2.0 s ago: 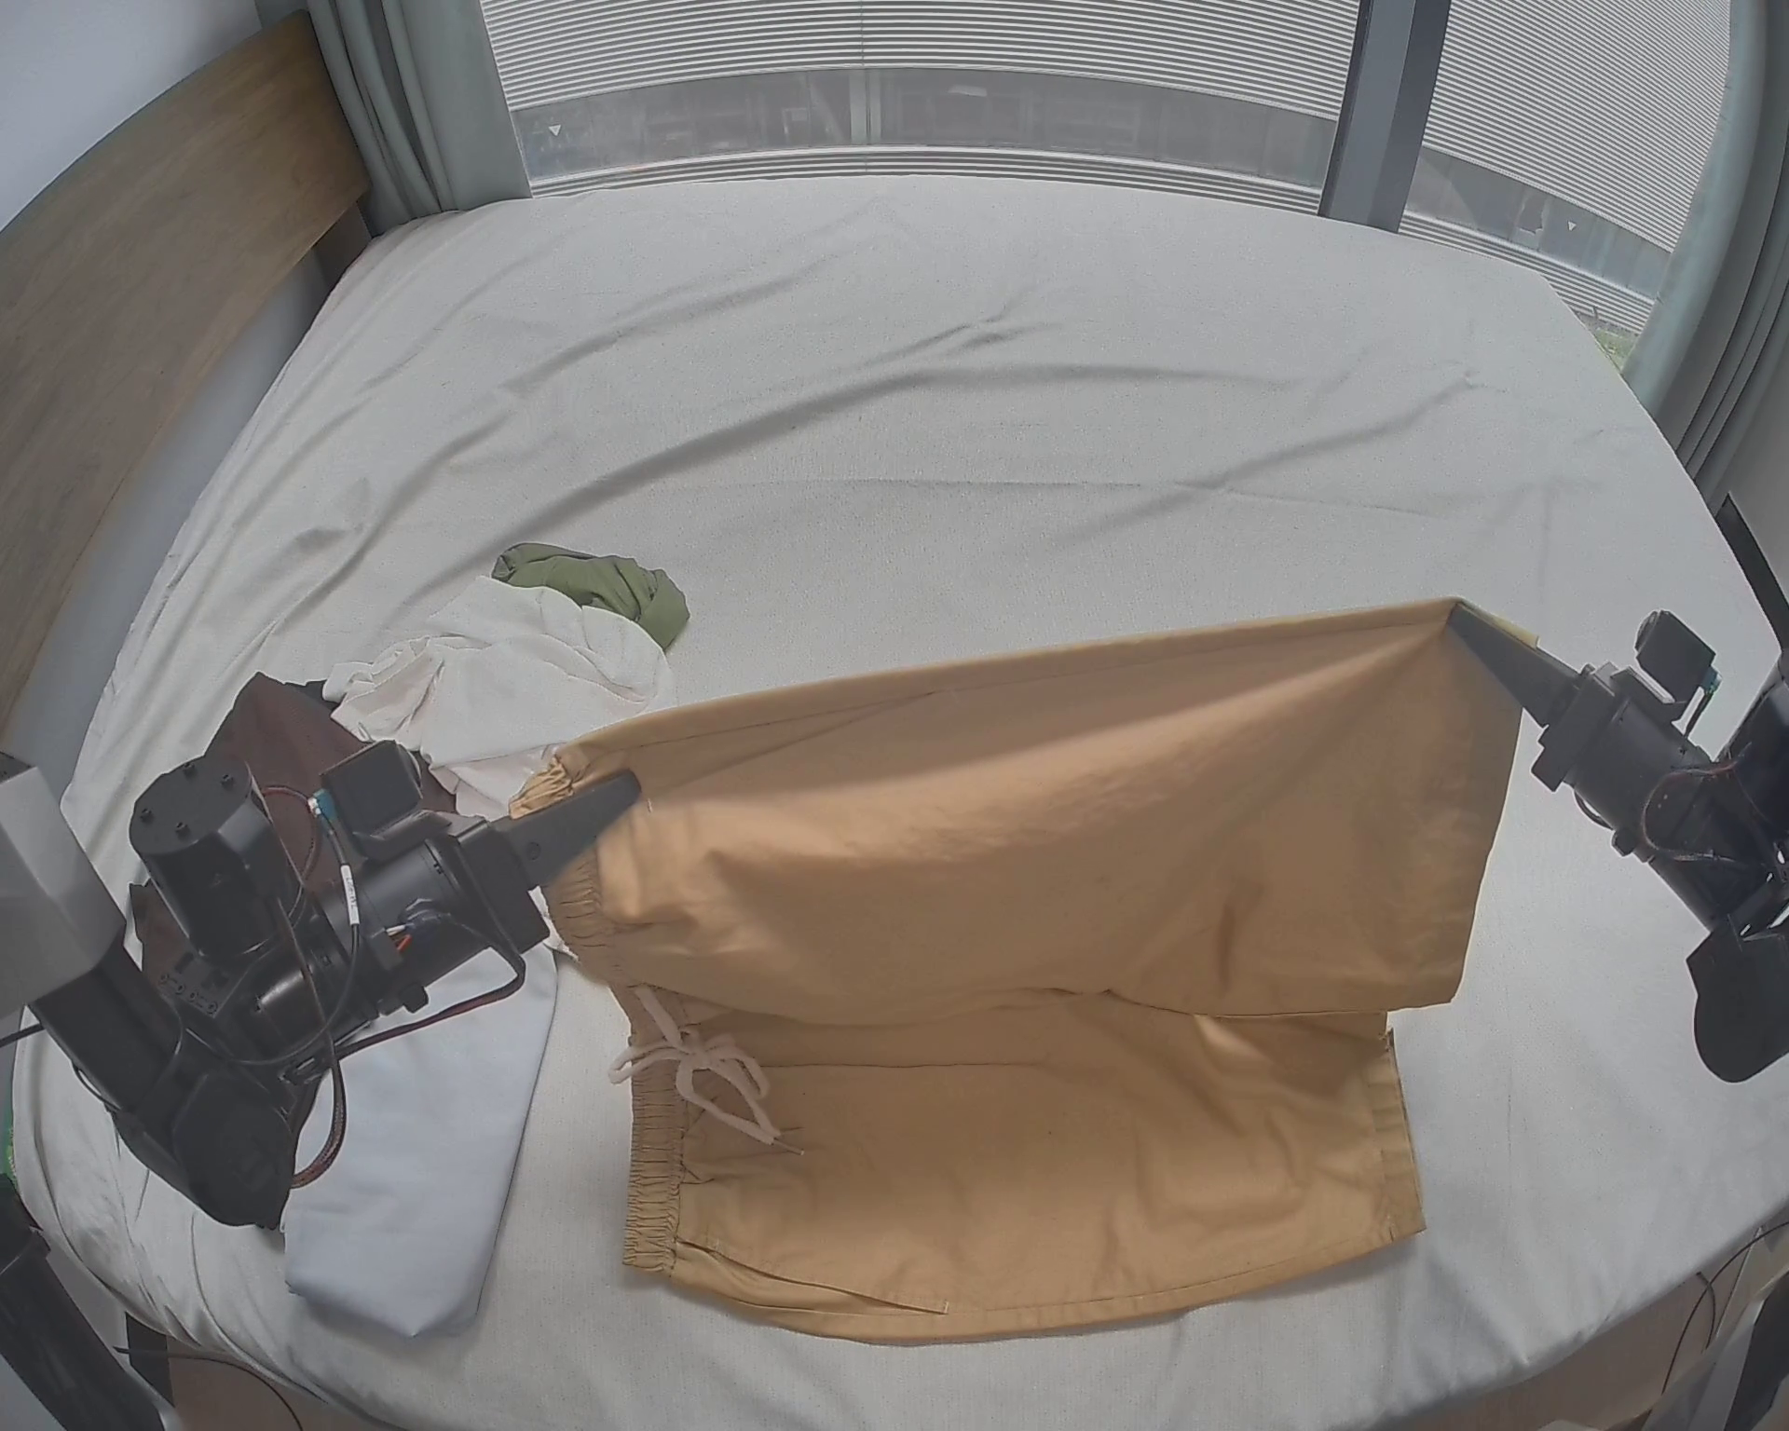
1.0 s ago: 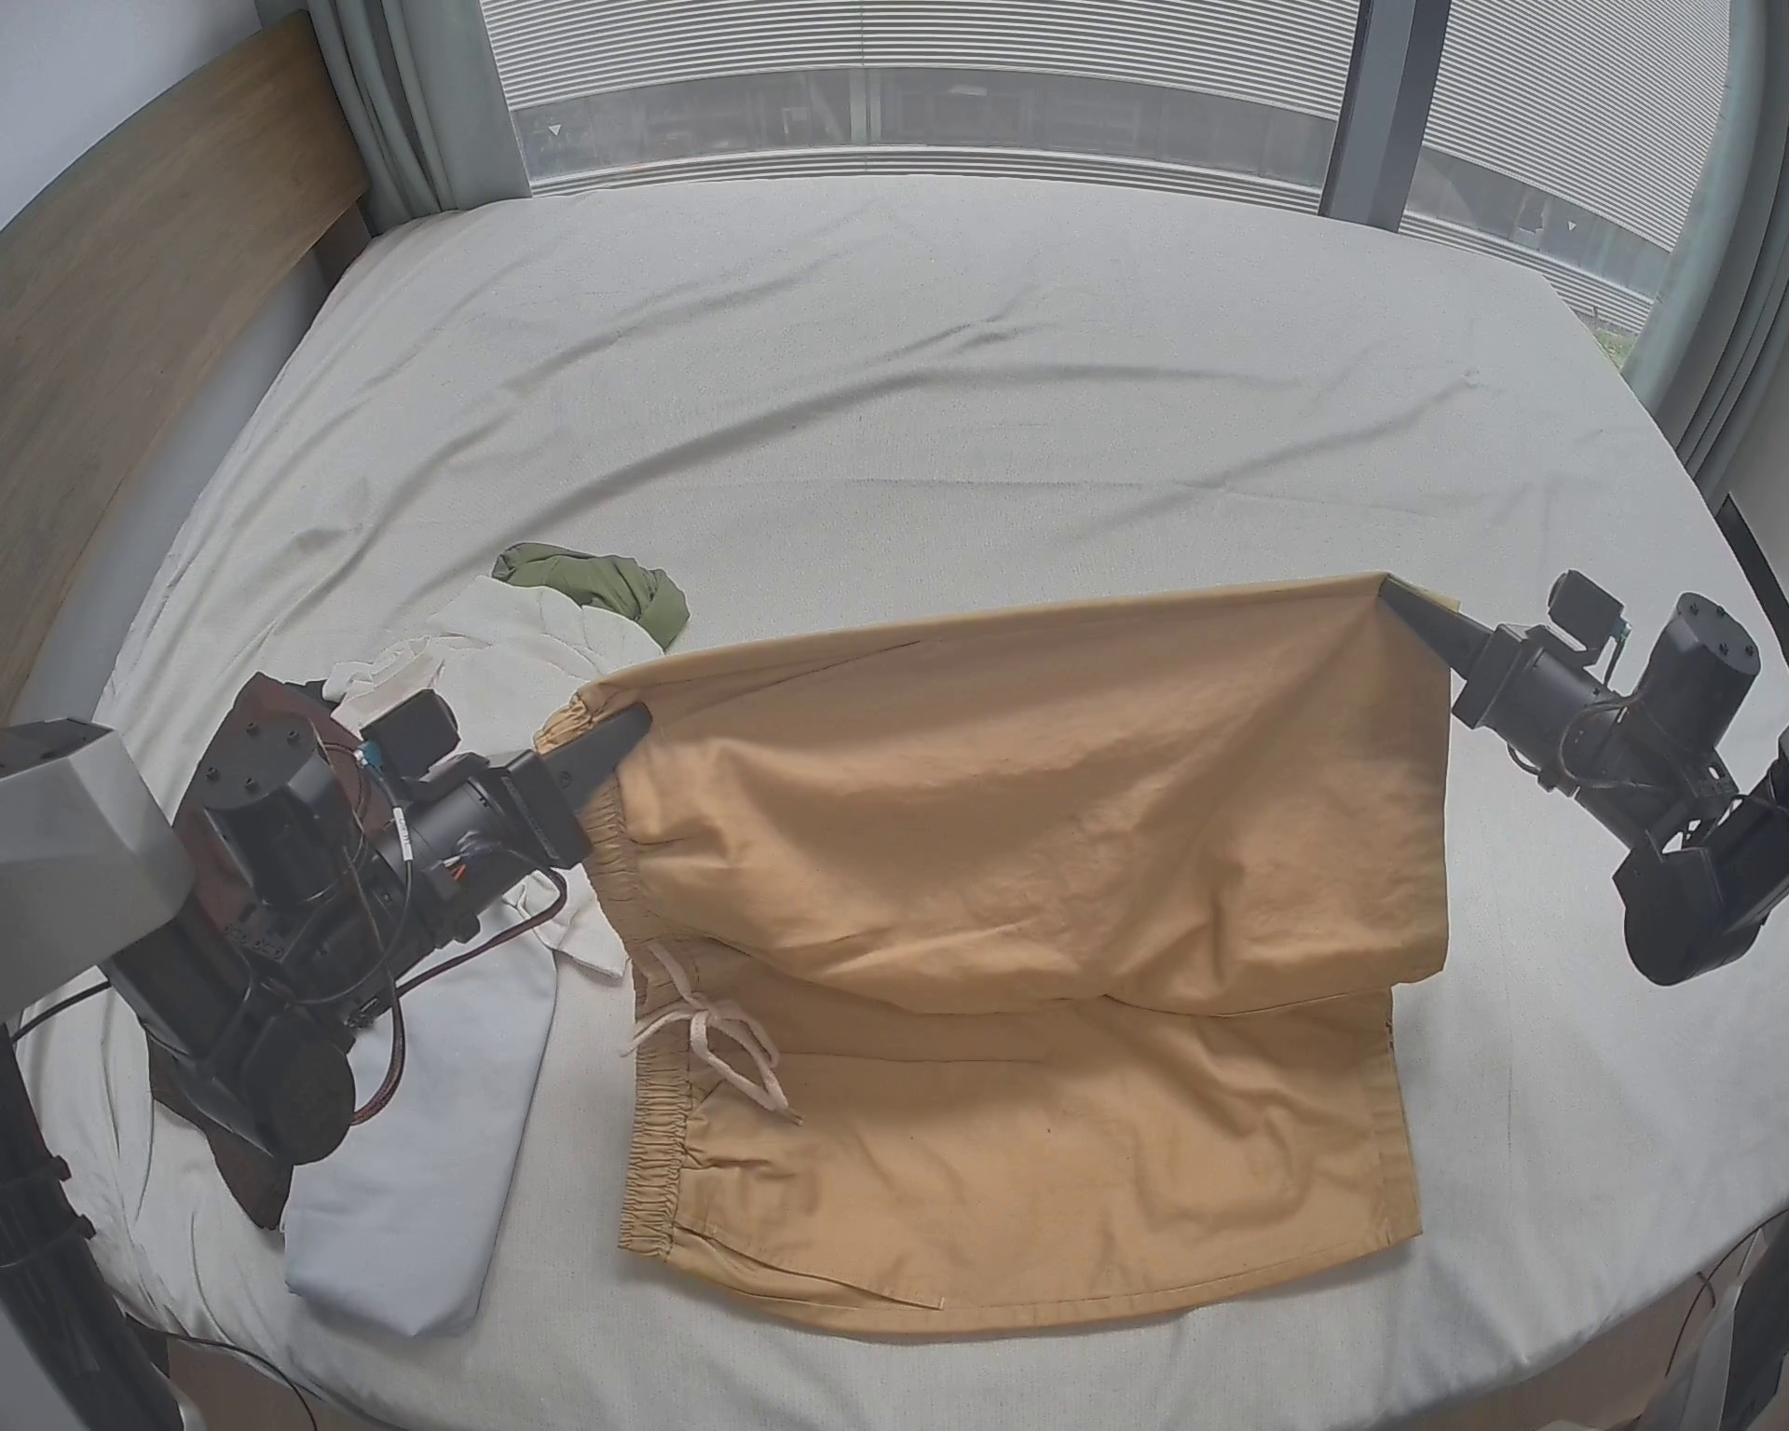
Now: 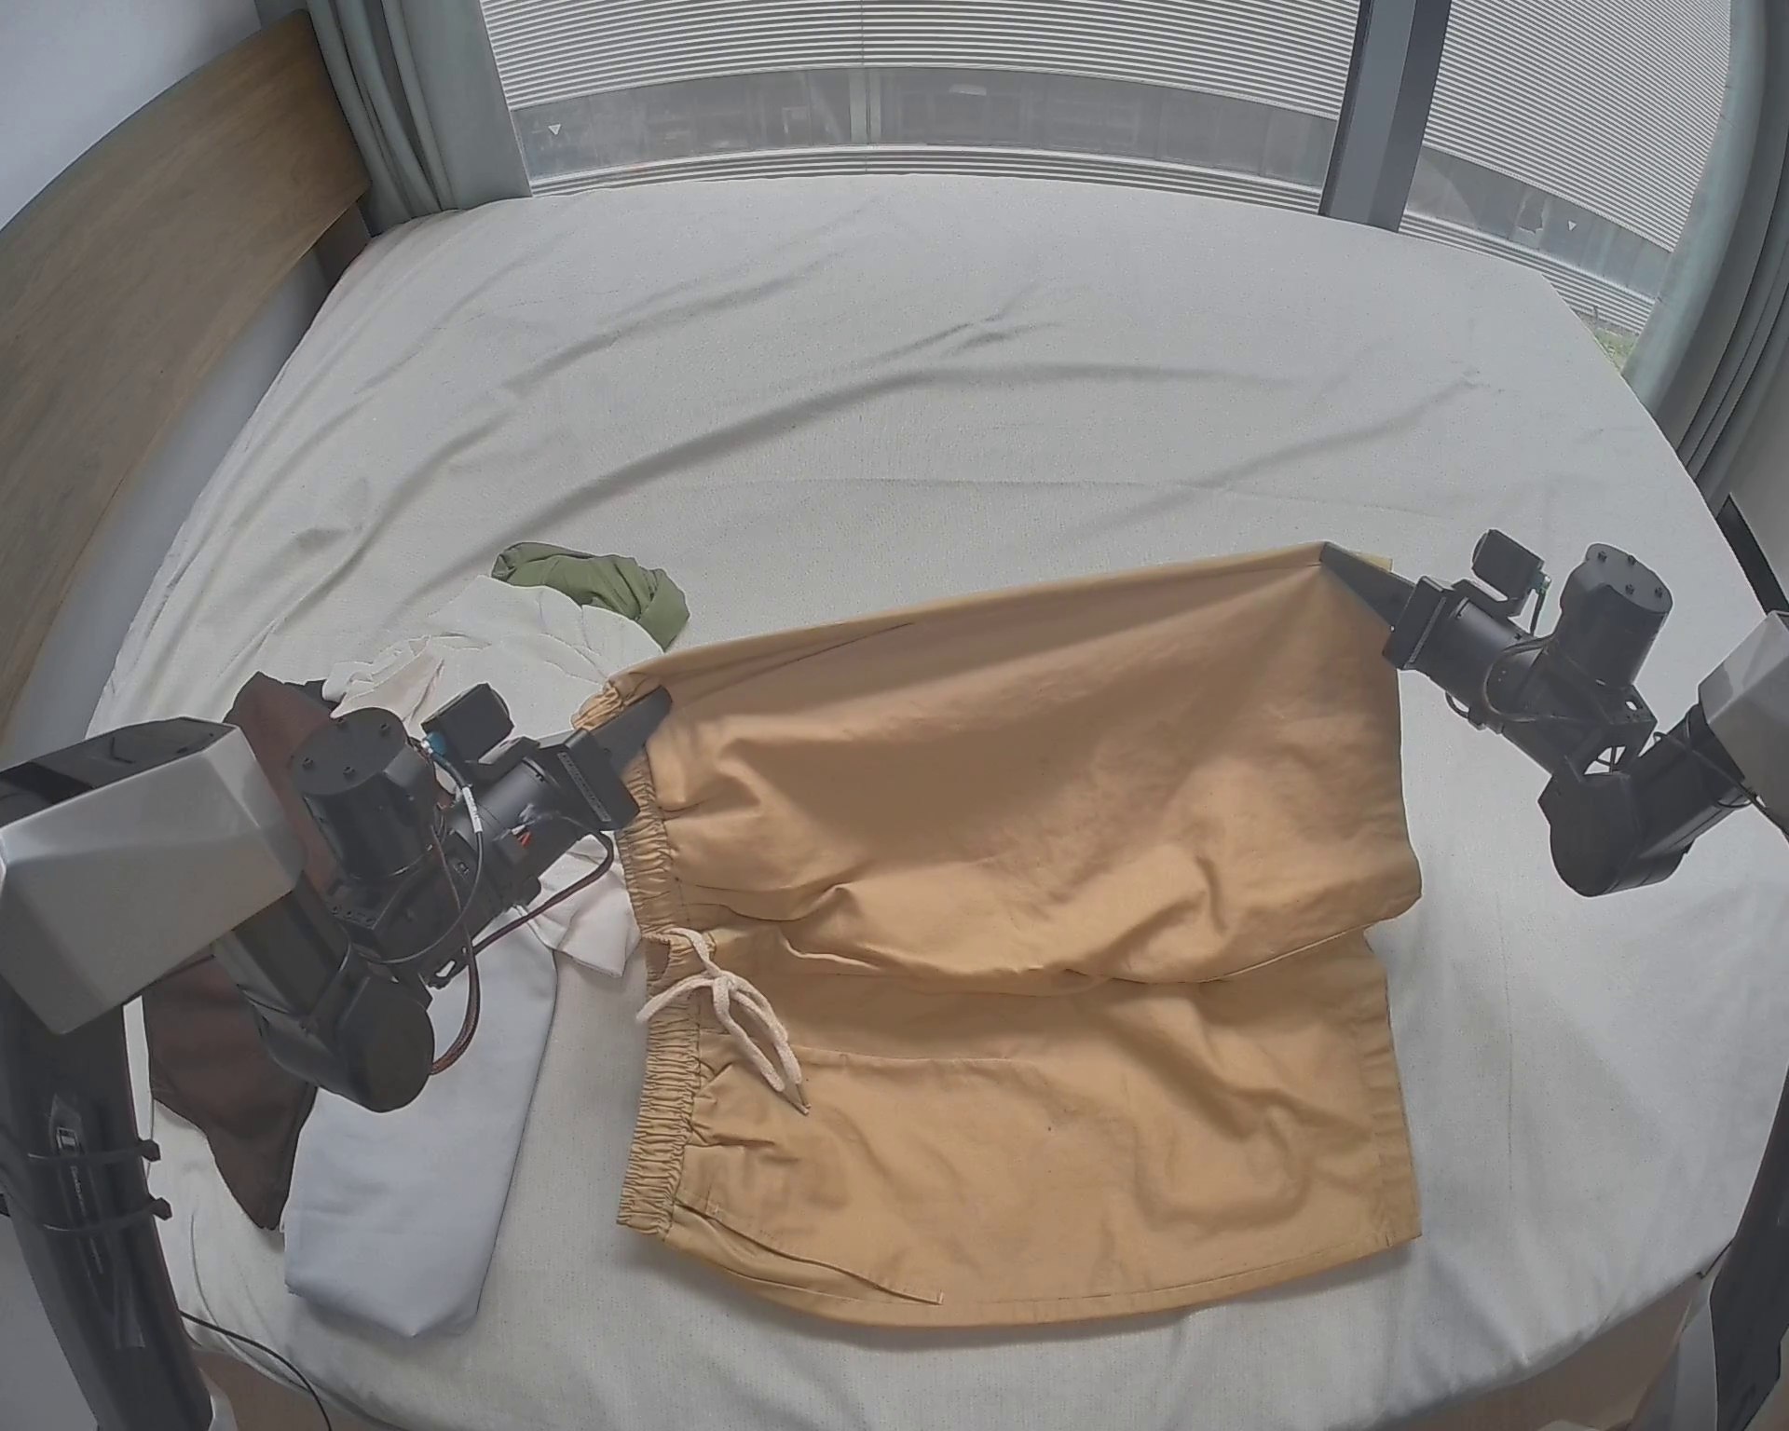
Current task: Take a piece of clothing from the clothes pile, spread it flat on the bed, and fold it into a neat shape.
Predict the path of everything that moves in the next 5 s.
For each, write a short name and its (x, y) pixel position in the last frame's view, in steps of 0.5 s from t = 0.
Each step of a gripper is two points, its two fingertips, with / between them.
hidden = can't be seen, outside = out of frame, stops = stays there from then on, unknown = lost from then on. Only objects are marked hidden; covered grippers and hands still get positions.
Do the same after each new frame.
tan drawstring shorts: (1020, 933) (1017, 942) (1012, 966) stops
robot's left gripper: (647, 698)/(652, 696) (653, 708)/(658, 706) (622, 722)/(699, 701) (602, 767)/(687, 739) (573, 847)/(654, 841) (587, 935)/(672, 972) (598, 960)/(683, 996) (602, 965)/(686, 1001) (603, 972)/(687, 1010) (615, 1021)/(700, 1063) (614, 1102)/(695, 1145)
robot's right gripper: (1337, 546)/(1340, 547) (1312, 560)/(1315, 561) (1275, 557)/(1320, 567) (1283, 642)/(1348, 649) (1382, 770)/(1447, 769) (1370, 886)/(1432, 877) (1345, 920)/(1407, 908) (1339, 926)/(1350, 923) (1366, 917)/(1369, 916) (1378, 905)/(1387, 904) (1382, 863)/(1445, 852)

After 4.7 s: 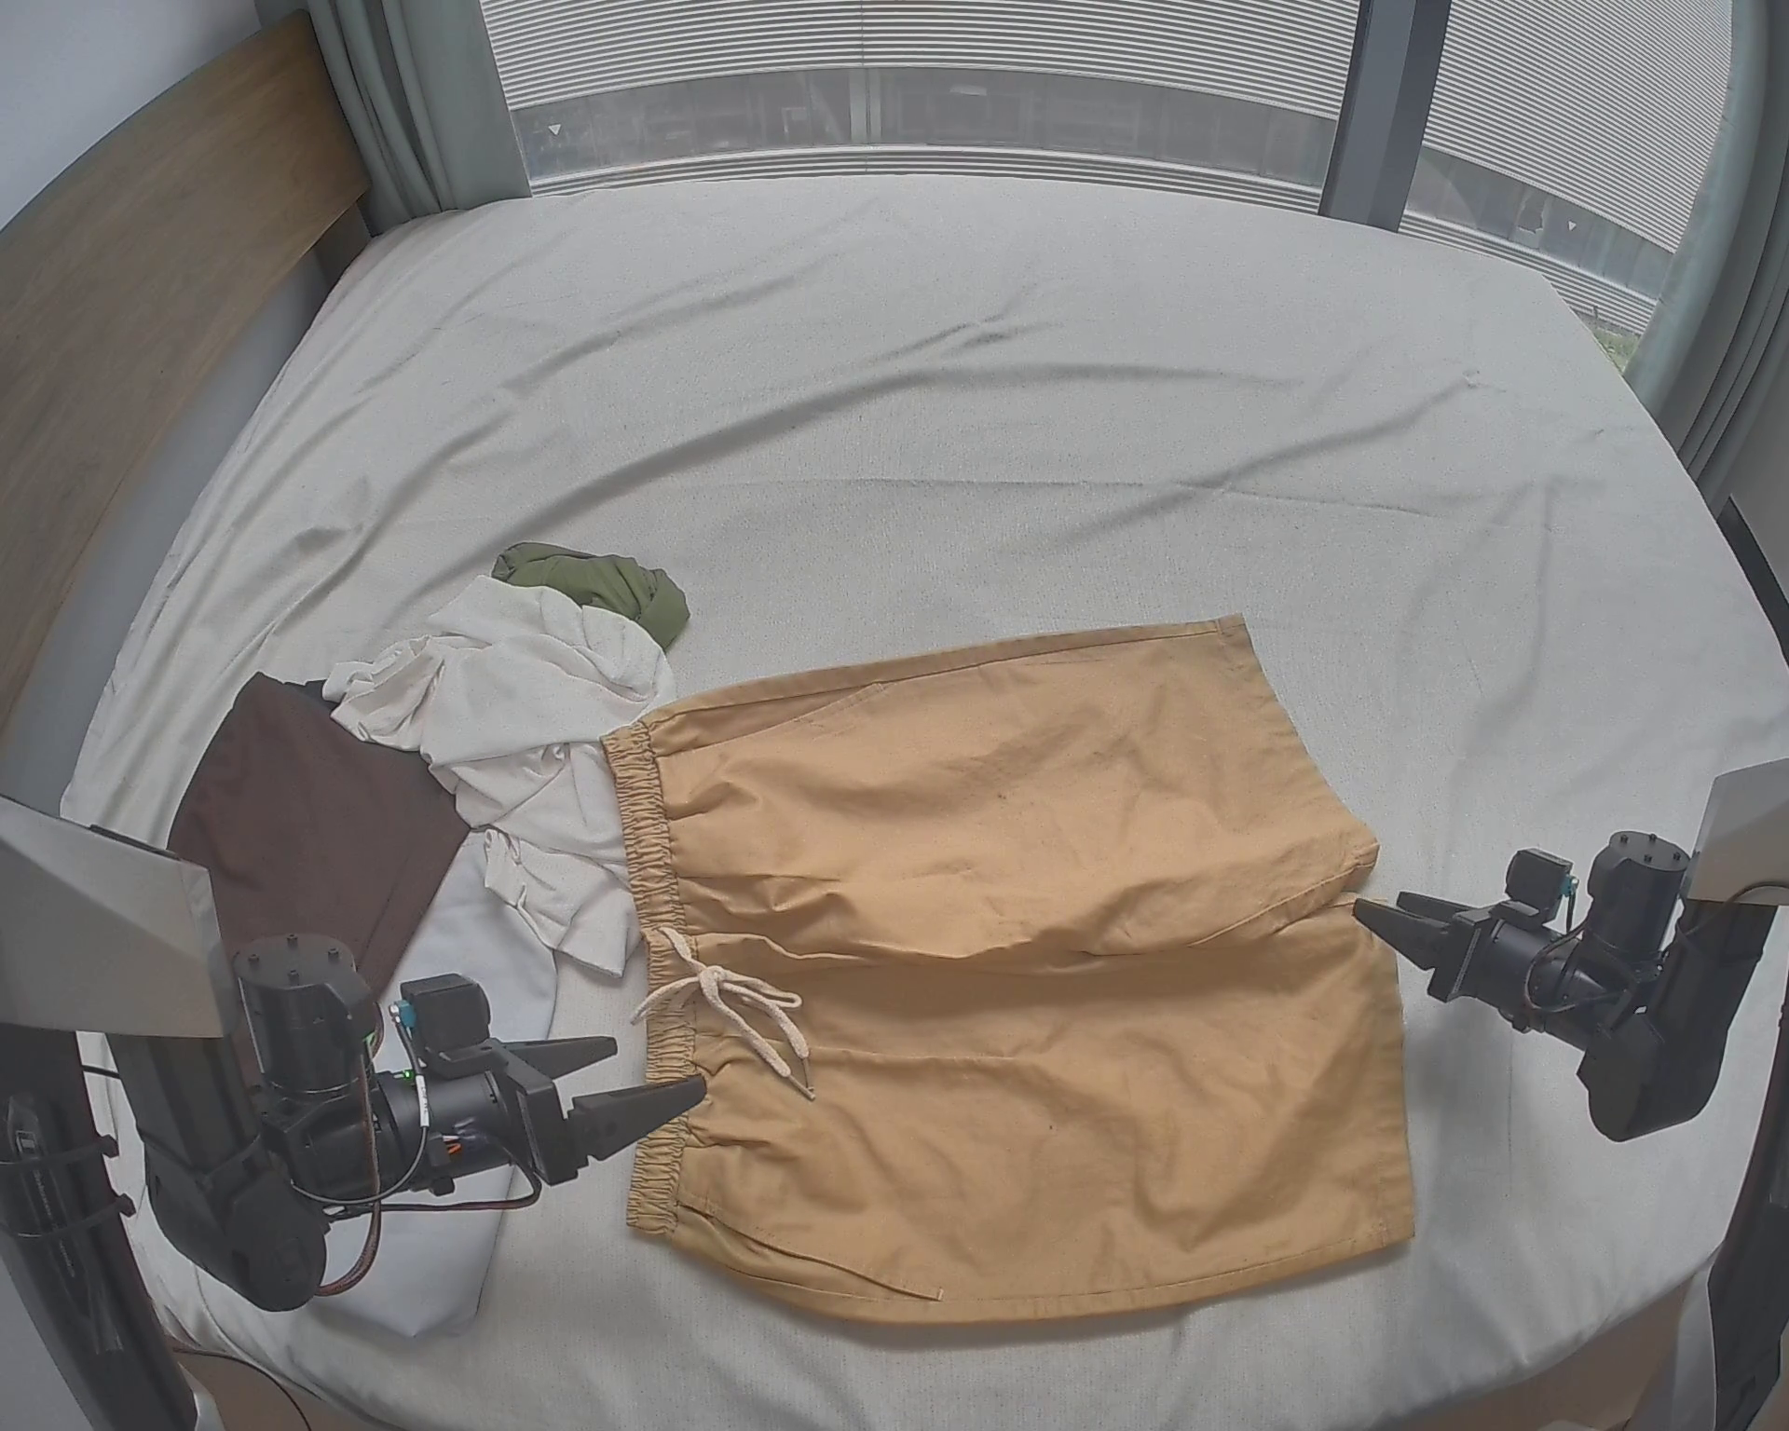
robot's left gripper: (612, 1050)/(697, 1091) (611, 1137)/(692, 1178) (627, 1198)/(708, 1238) (638, 1197)/(711, 1230) (666, 1206)/(673, 1208) (670, 1205)/(677, 1208) (673, 1206)/(679, 1209) (674, 1207)/(680, 1210) (676, 1208)/(682, 1211) (670, 1236)/(677, 1240) (656, 1274)/(662, 1276)
robot's right gripper: (1361, 896)/(1413, 887) (1385, 853)/(1448, 841) (1388, 845)/(1451, 833) (1388, 845)/(1451, 833) (1378, 917)/(1445, 896) (1363, 1084)/(1433, 1049) (1340, 1217)/(1410, 1175) (1332, 1239)/(1402, 1197) (1366, 1216)/(1370, 1213) (1364, 1238)/(1367, 1235) (1360, 1258)/(1364, 1255)

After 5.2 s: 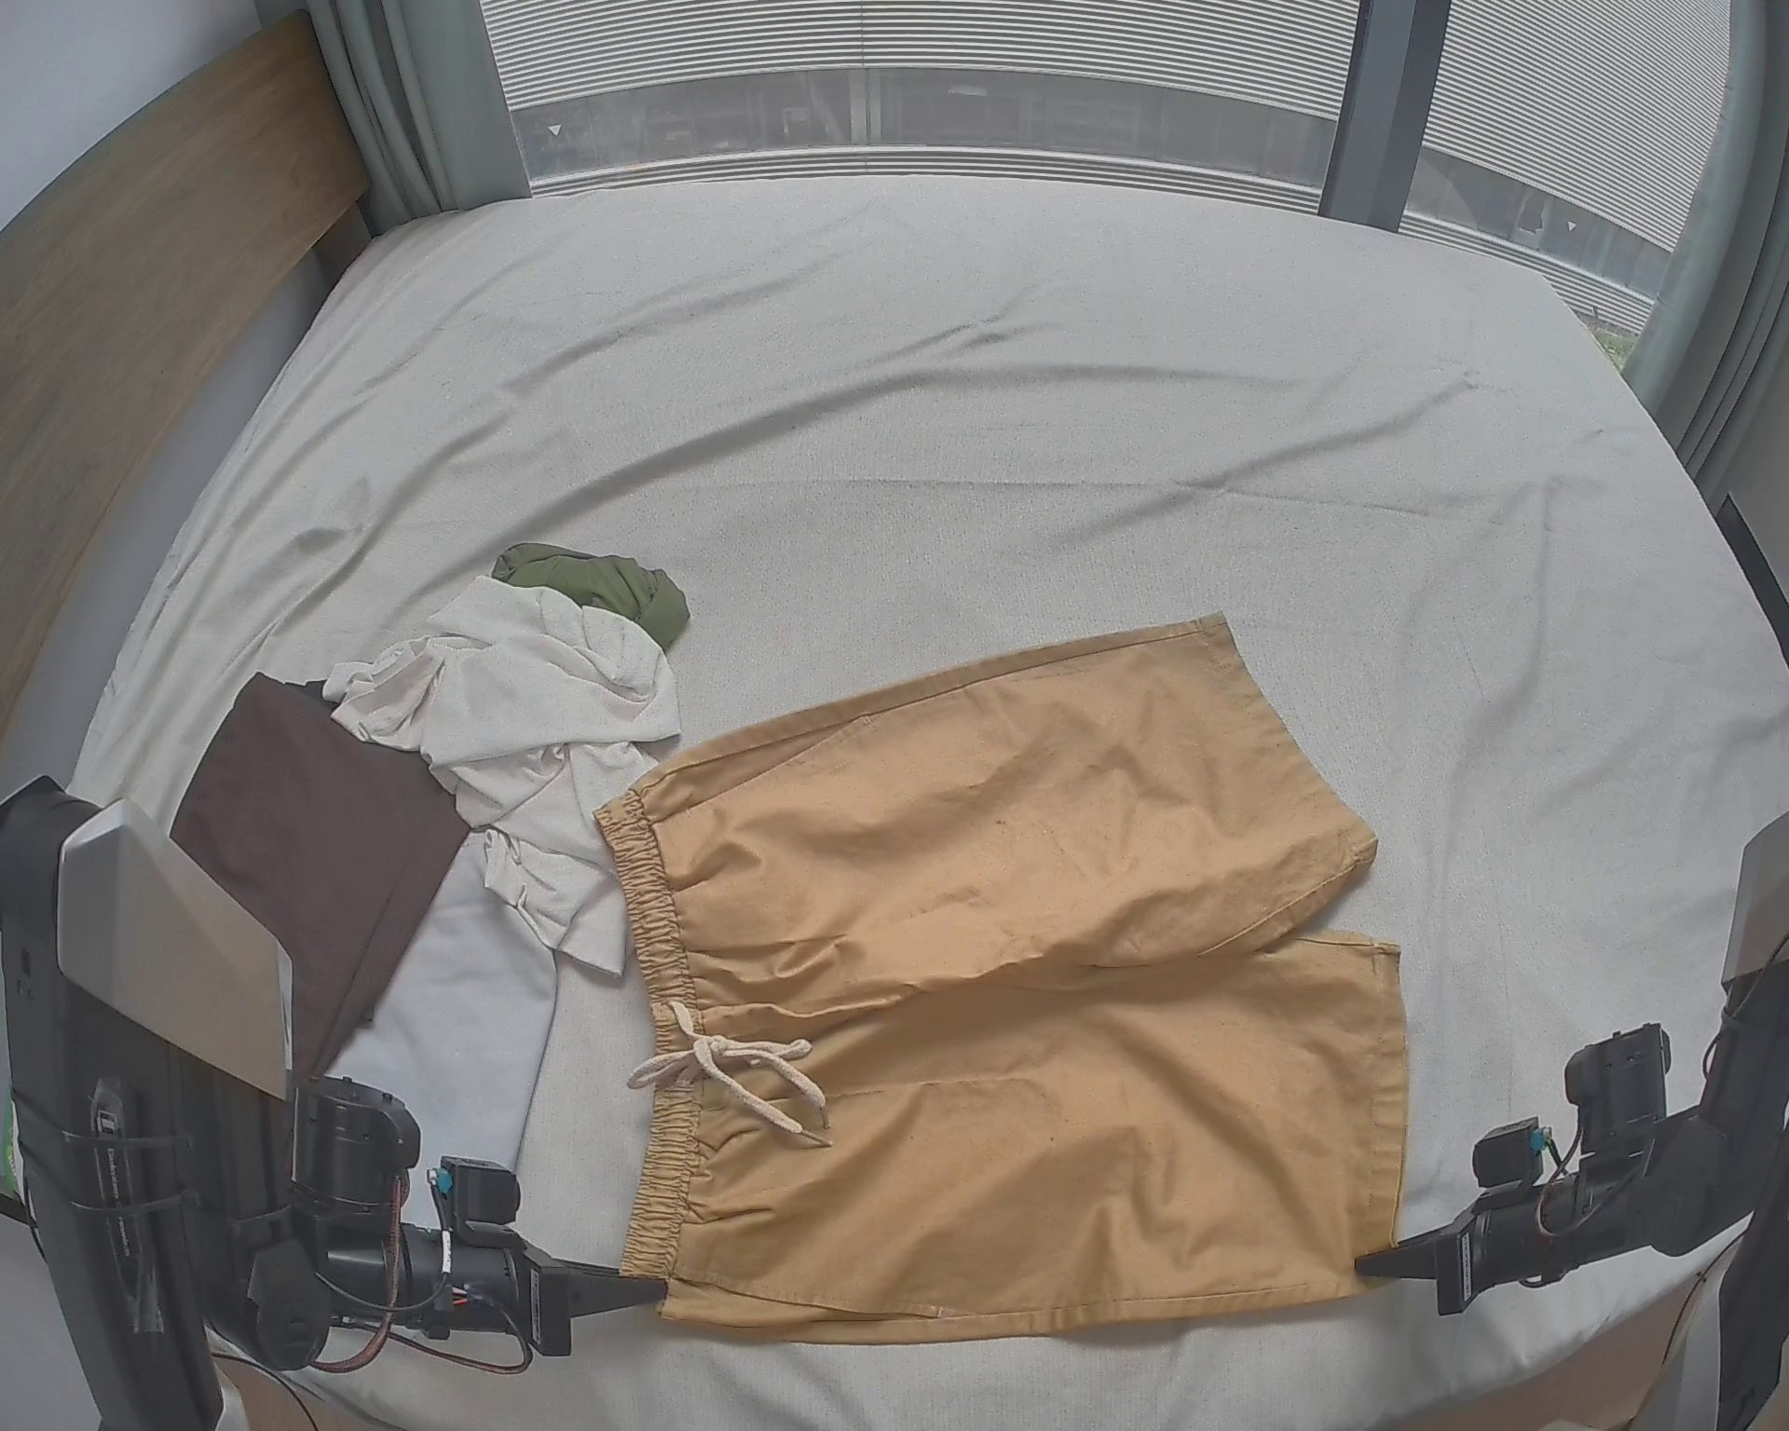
tan drawstring shorts: (1020, 1001) (1017, 992) (1017, 939) (1020, 883) (1025, 866) (1030, 851) (1034, 841) (1032, 825) (1029, 808) (1026, 794) (1021, 783)
robot's left gripper: (655, 1282)/(661, 1285) (668, 1198)/(674, 1201) (675, 1116)/(680, 1118) (668, 1014)/(673, 1014) (661, 970)/(666, 968) (654, 957)/(659, 956) (643, 920)/(648, 917) (640, 898)/(645, 895) (629, 859)/(634, 855) (623, 829)/(628, 824) (622, 819)/(627, 814)
robot's right gripper: (1360, 1260)/(1364, 1257) (1366, 1180)/(1369, 1177) (1392, 1009)/(1394, 1007) (1411, 868)/(1414, 868) (1394, 792)/(1396, 792) (1384, 732)/(1387, 732) (1364, 656)/(1367, 656) (1338, 576)/(1341, 576) (1300, 561)/(1303, 562) (1274, 524)/(1277, 524) (1254, 540)/(1257, 540)

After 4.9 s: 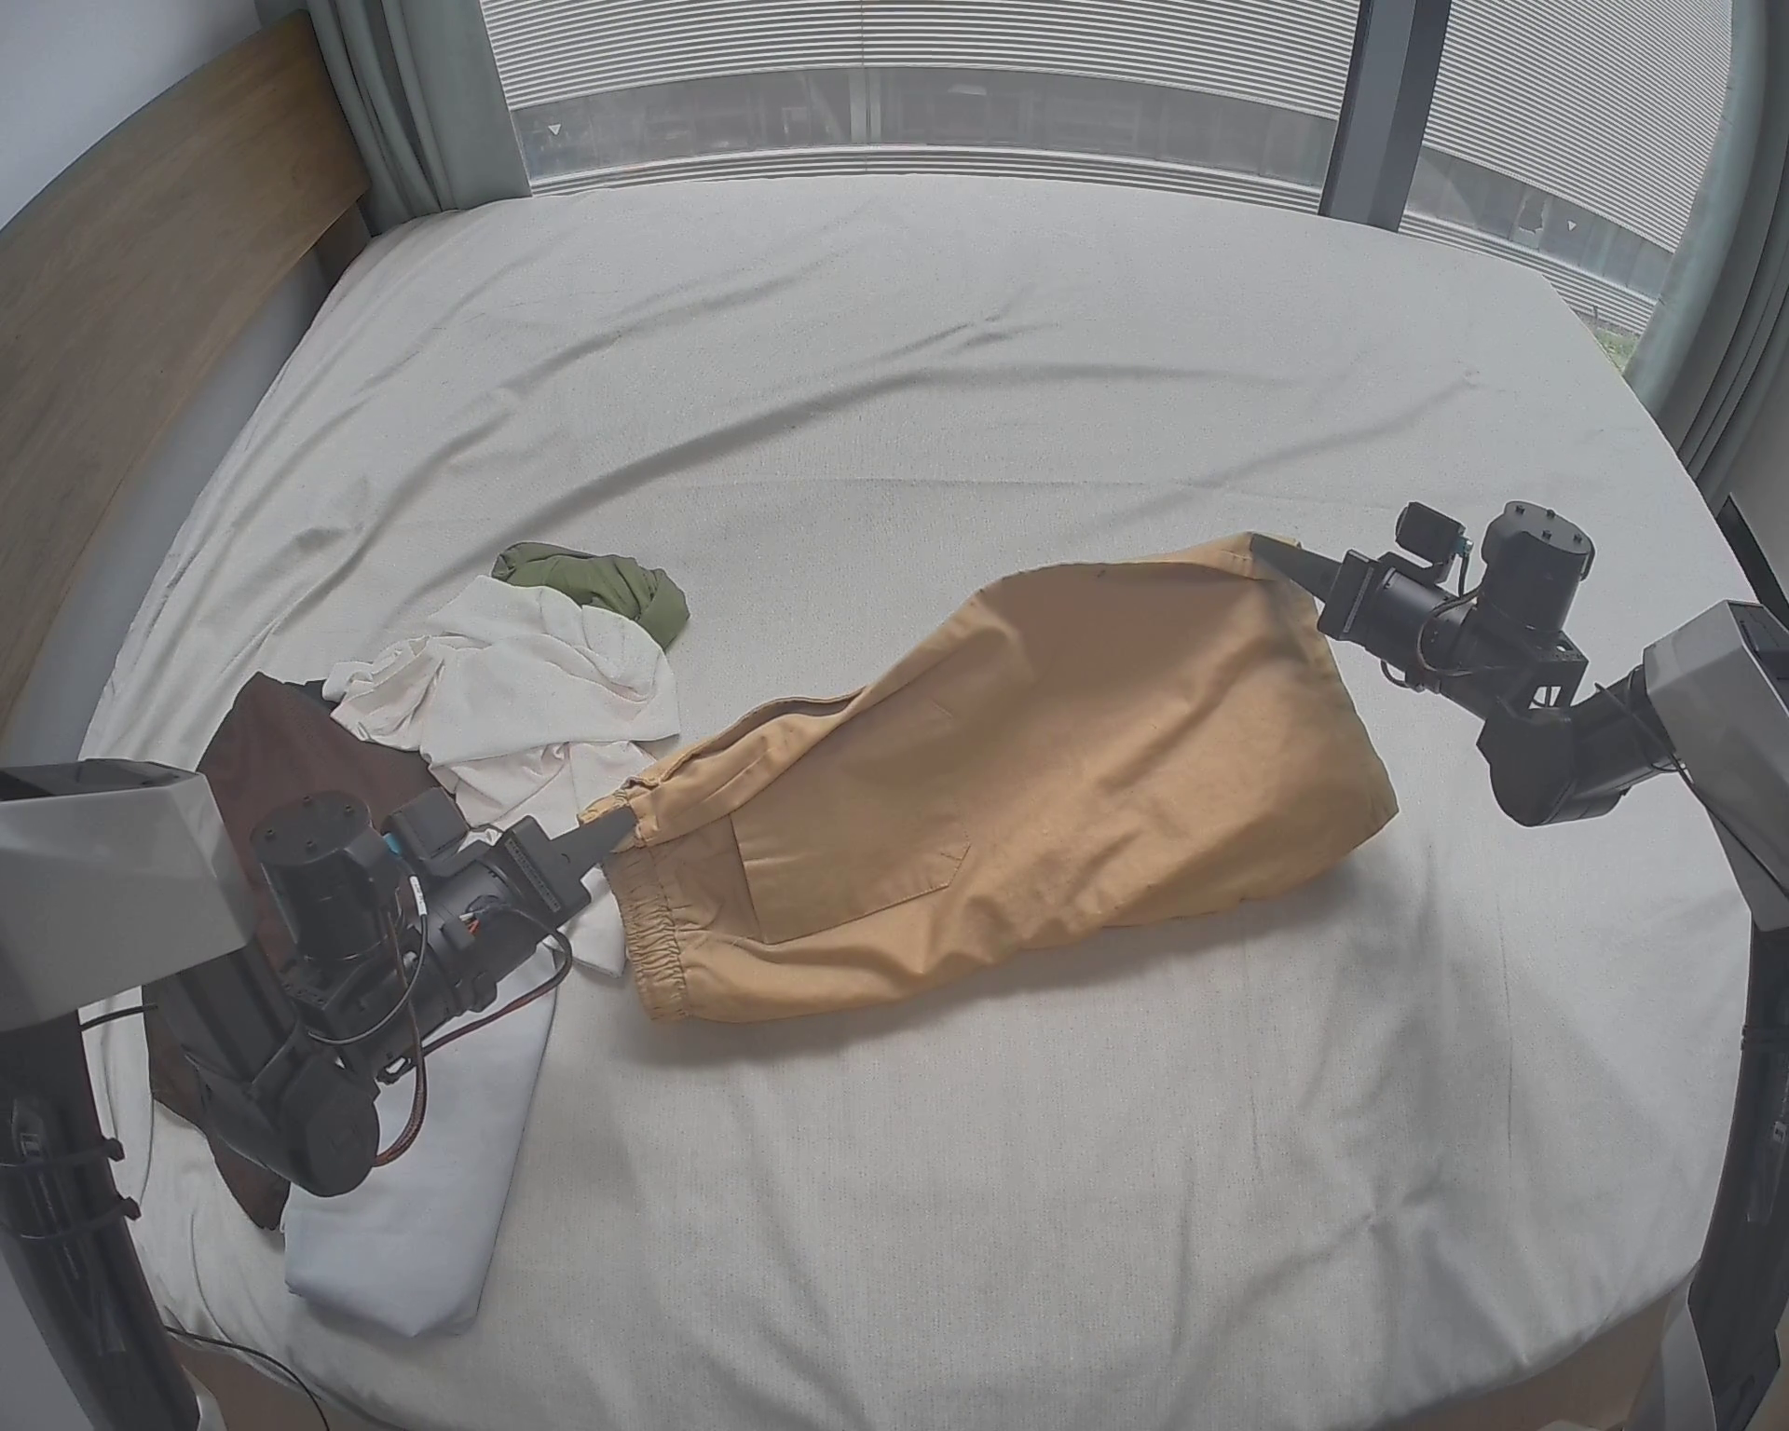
tan drawstring shorts: (1023, 783) (1015, 783) (996, 788) (977, 793) stops
robot's left gripper: (622, 819)/(627, 815) (616, 809)/(621, 804) (615, 810)/(620, 805) (570, 813)/(636, 749) (569, 784)/(634, 716) (632, 804)/(704, 741) (637, 807)/(710, 745) (639, 812)/(712, 750) (636, 814)/(710, 754) (621, 817)/(716, 787) (612, 836)/(712, 814)
robot's right gripper: (1257, 539)/(1261, 540) (1241, 546)/(1245, 546) (1239, 552)/(1243, 553) (1207, 560)/(1273, 572) (1241, 670)/(1312, 674) (1297, 744)/(1373, 744) (1299, 818)/(1375, 822) (1279, 821)/(1353, 831) (1244, 840)/(1321, 848) (1197, 840)/(1275, 854) (1176, 791)/(1247, 820)

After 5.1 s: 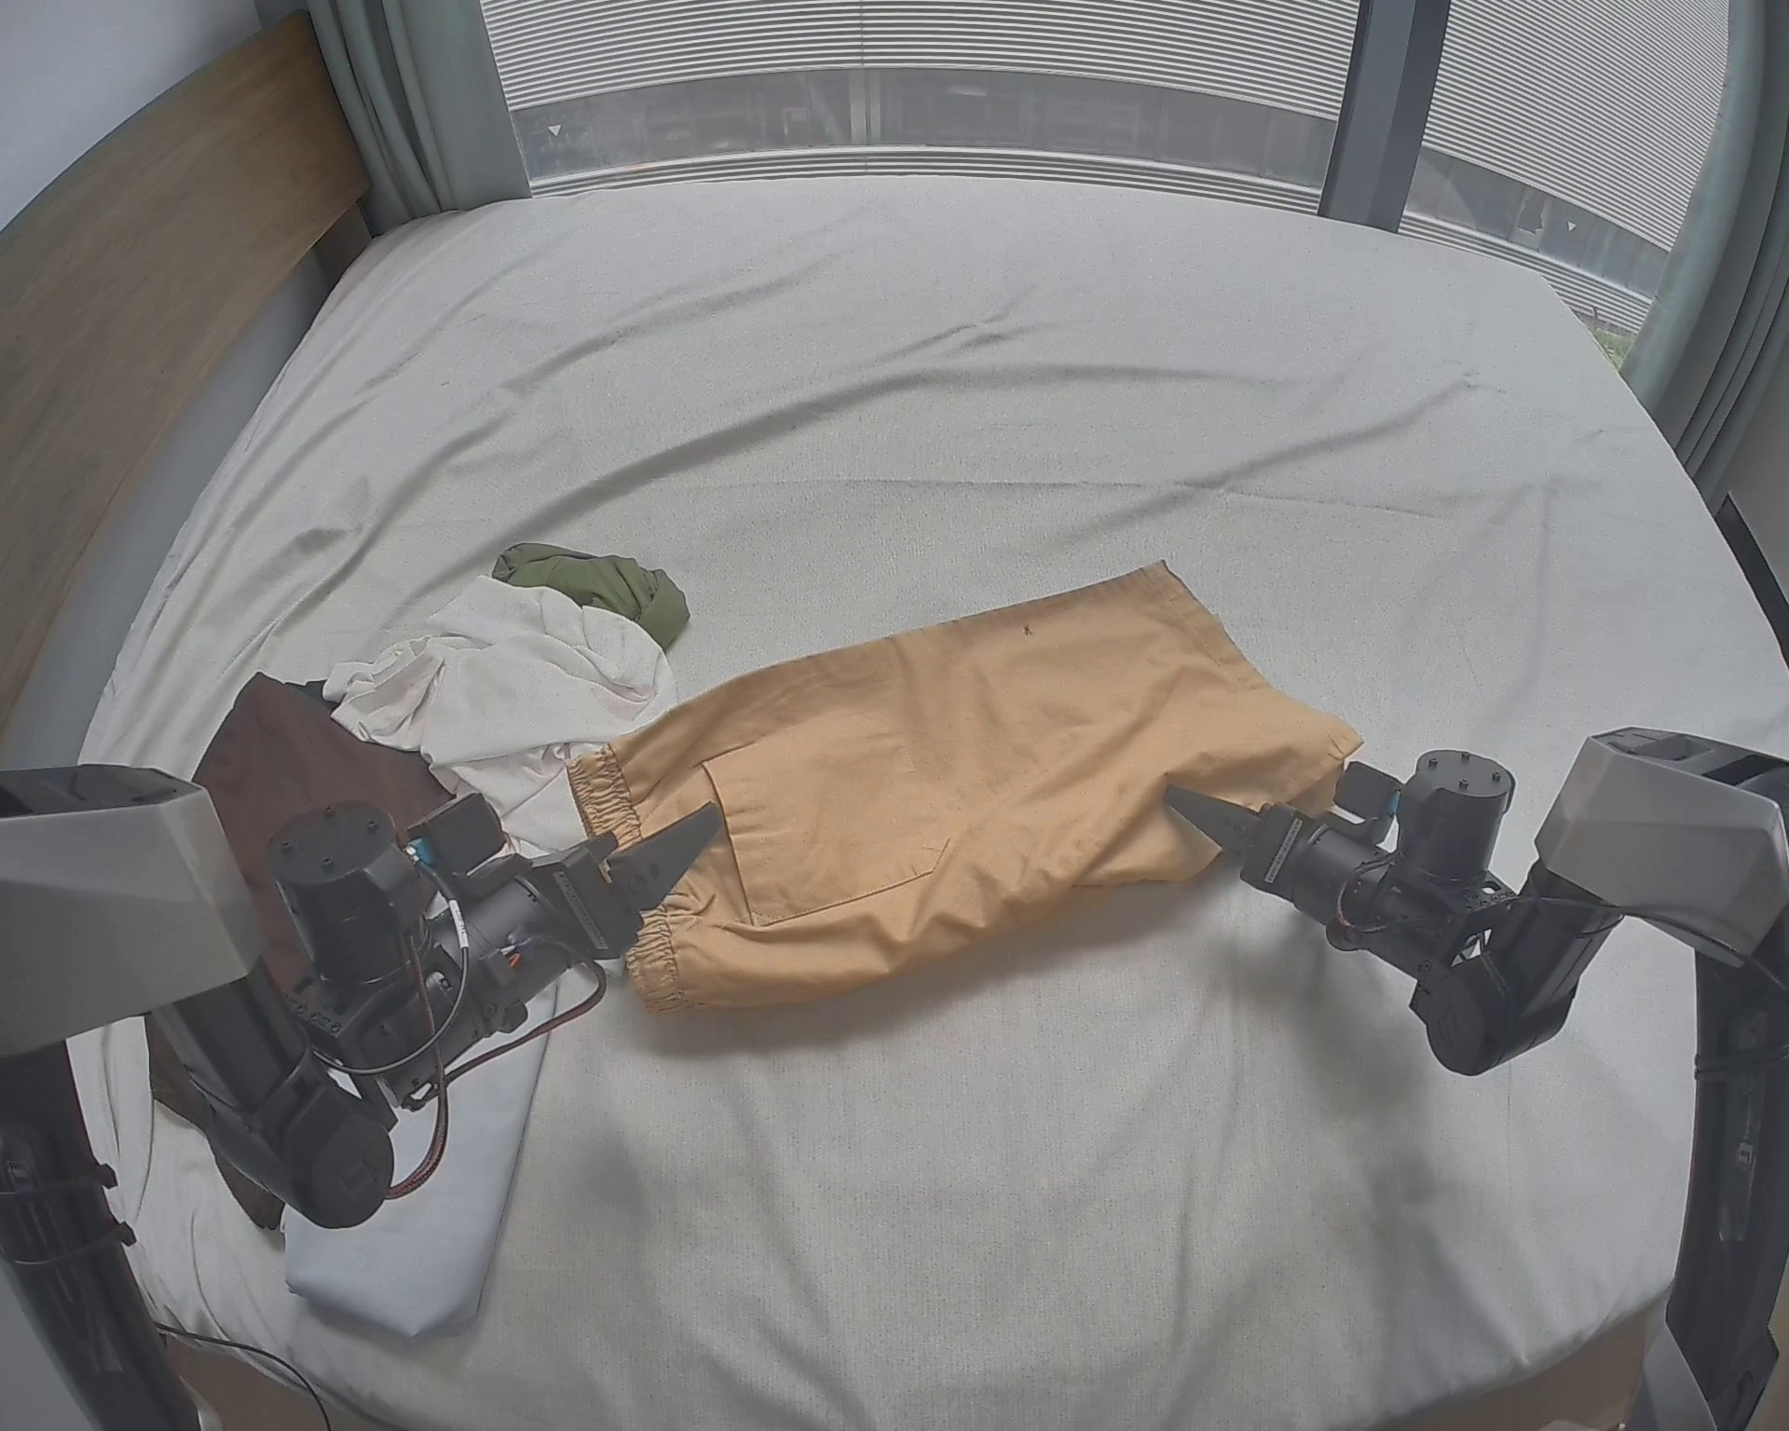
tan drawstring shorts: (970, 791) (970, 789) (970, 789) (971, 792) (973, 796) (973, 796) (973, 796) (973, 796) (976, 799) (989, 830) (1042, 887)
robot's right gripper: (1170, 789)/(1241, 821) (1171, 760)/(1234, 809) (1171, 746)/(1228, 803) (1201, 789)/(1205, 792) (1220, 836)/(1225, 840) (1230, 859)/(1242, 866) (1180, 810)/(1249, 854) (1125, 753)/(1191, 804) (1159, 804)/(1165, 808) (1195, 860)/(1202, 863) (1256, 980)/(1264, 981)

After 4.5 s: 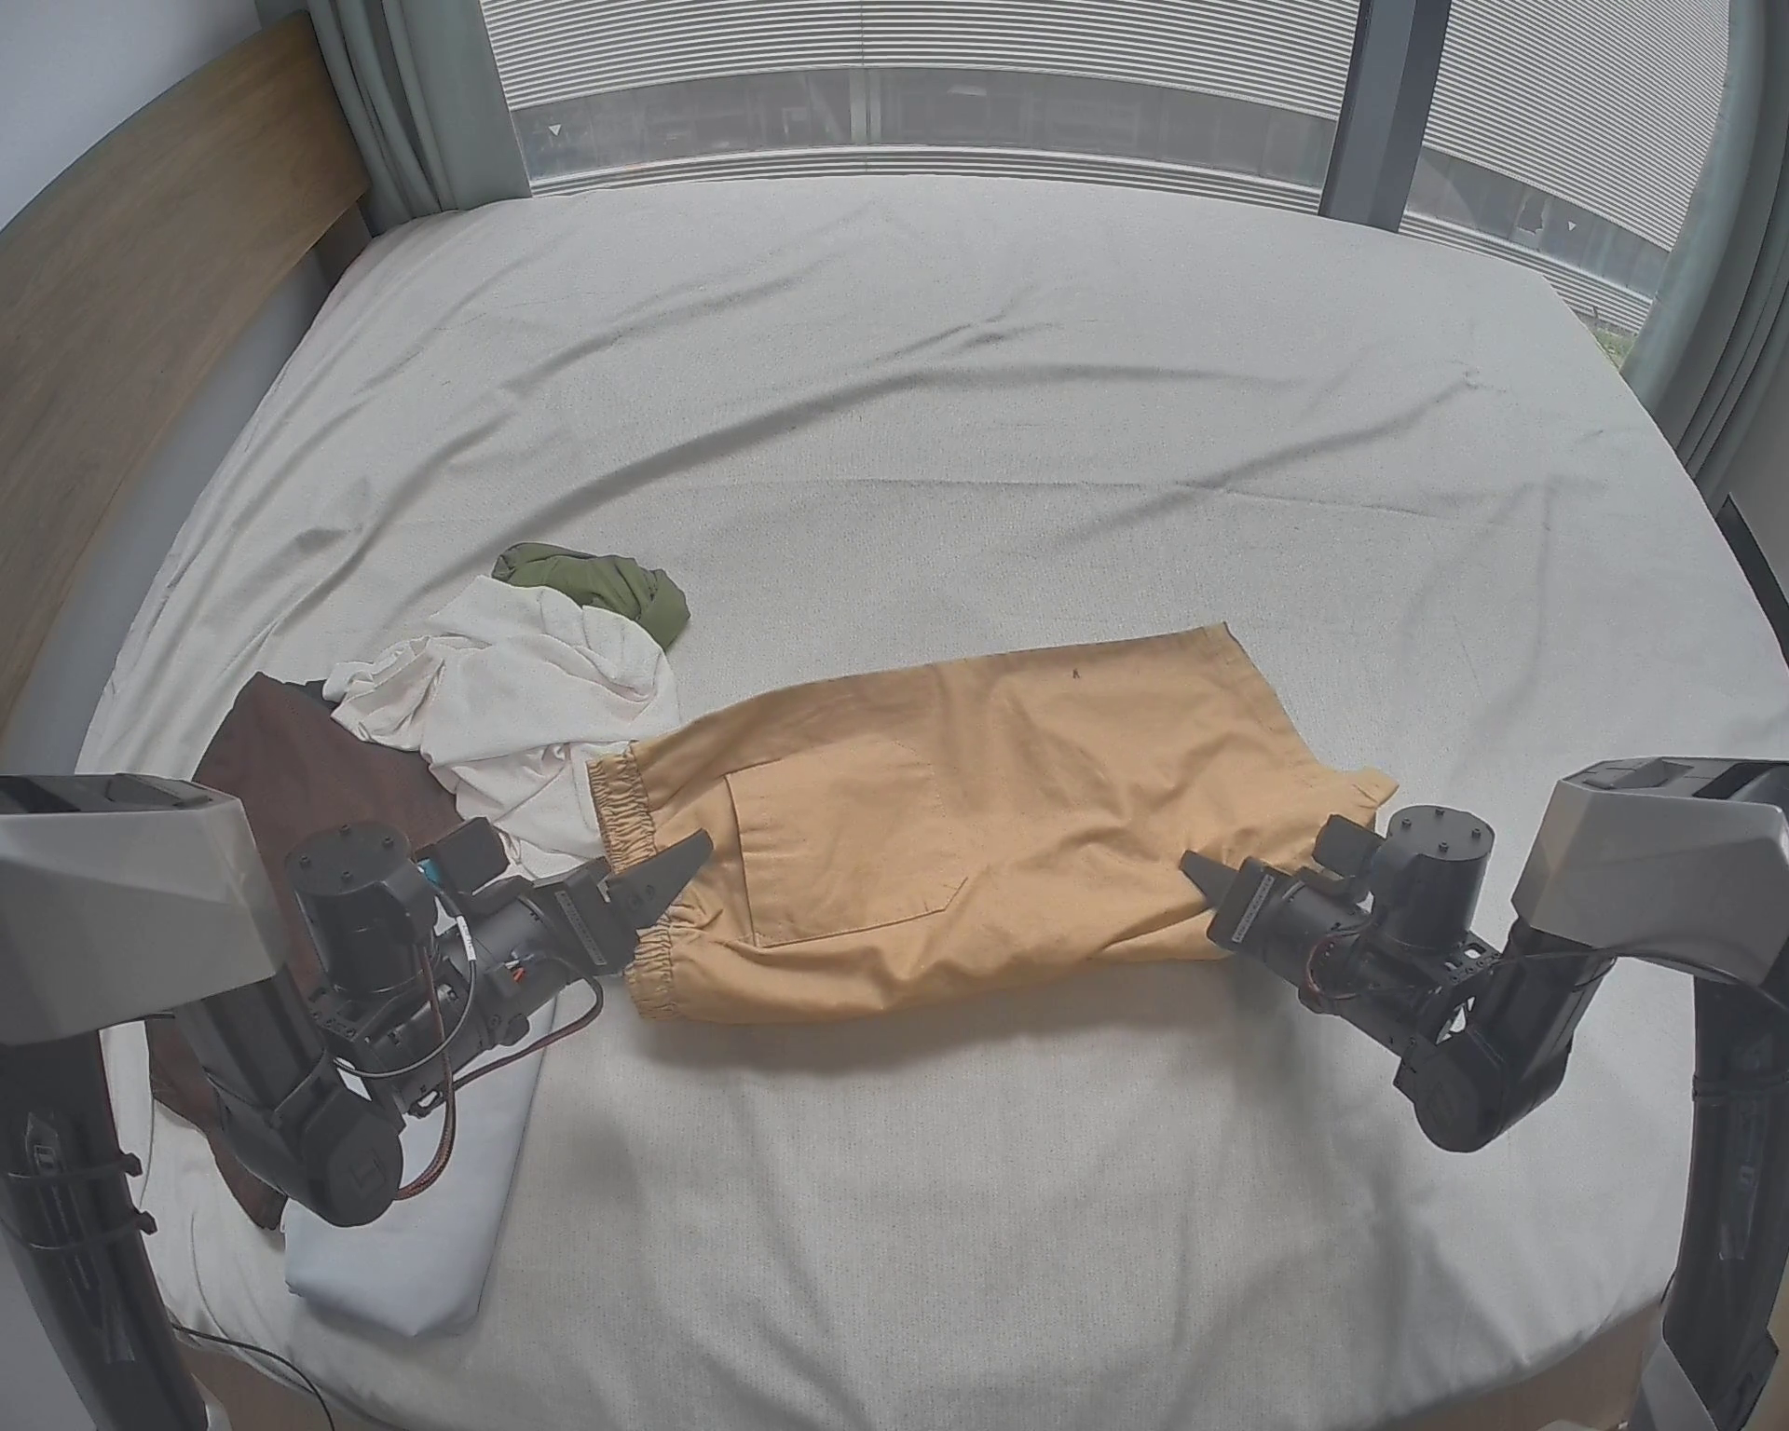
tan drawstring shorts: (989, 830) (1042, 887) (1095, 944) (1139, 991) stops
robot's left gripper: (606, 864)/(703, 840) (606, 863)/(702, 839) (606, 861)/(702, 837) (612, 872)/(709, 849) (613, 874)/(710, 851) (643, 914)/(742, 898) (674, 981)/(773, 972) (736, 1057)/(836, 1048) (787, 1101)/(885, 1084) (826, 1084)/(913, 1044) (822, 1043)/(902, 992)
robot's right gripper: (1195, 860)/(1202, 863) (1256, 980)/(1264, 981) (1329, 1031)/(1337, 1031) (1346, 1074)/(1354, 1075) (1365, 1002)/(1448, 1025) (1478, 841)/(1546, 877) (1343, 815)/(1419, 834) (1308, 842)/(1386, 856) (1300, 845)/(1379, 857) (1283, 859)/(1363, 869) (1265, 879)/(1347, 887)

